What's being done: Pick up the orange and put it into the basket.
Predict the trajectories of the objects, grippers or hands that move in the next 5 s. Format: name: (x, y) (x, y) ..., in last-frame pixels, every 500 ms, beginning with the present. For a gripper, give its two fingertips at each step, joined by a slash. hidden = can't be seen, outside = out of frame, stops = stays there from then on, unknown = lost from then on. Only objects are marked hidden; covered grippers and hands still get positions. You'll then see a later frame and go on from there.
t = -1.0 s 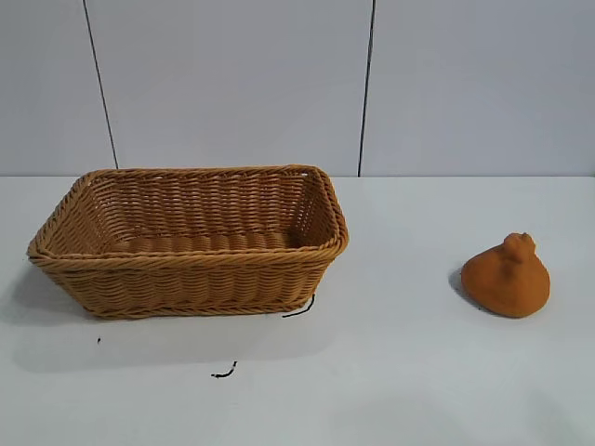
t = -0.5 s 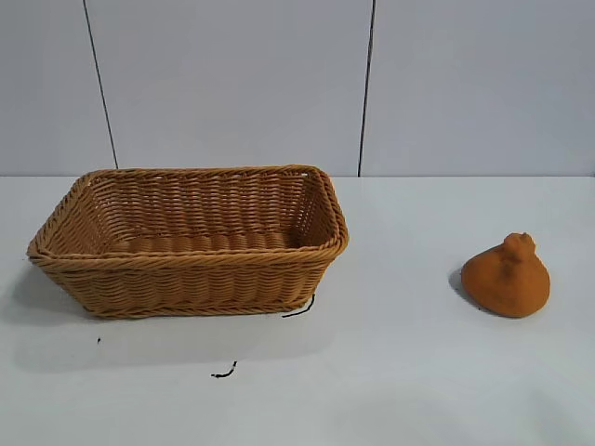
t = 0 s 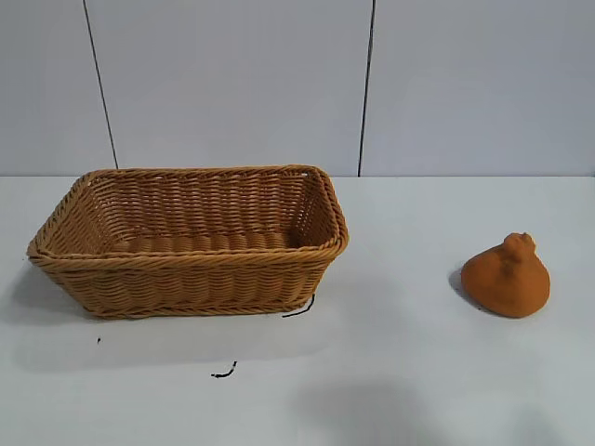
orange with knobbed top: (506, 278) (506, 278) (506, 278) (504, 277) (502, 240) (449, 118) (356, 164) (264, 209) (212, 242) stops
black robot gripper: outside outside (502, 236)/(588, 242) (485, 267)/(564, 274) (502, 239)/(536, 224) (446, 115)/(480, 99) (342, 154)/(385, 140) (238, 192)/(289, 180) (184, 184)/(257, 172) (285, 115)/(362, 107) (437, 125)/(512, 122)

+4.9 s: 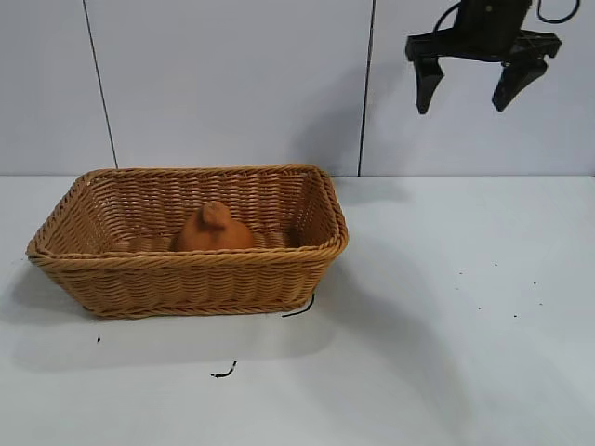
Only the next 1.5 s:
black robot gripper: (422, 113)/(499, 111) (485, 160)/(554, 160) (534, 196)/(593, 198) outside

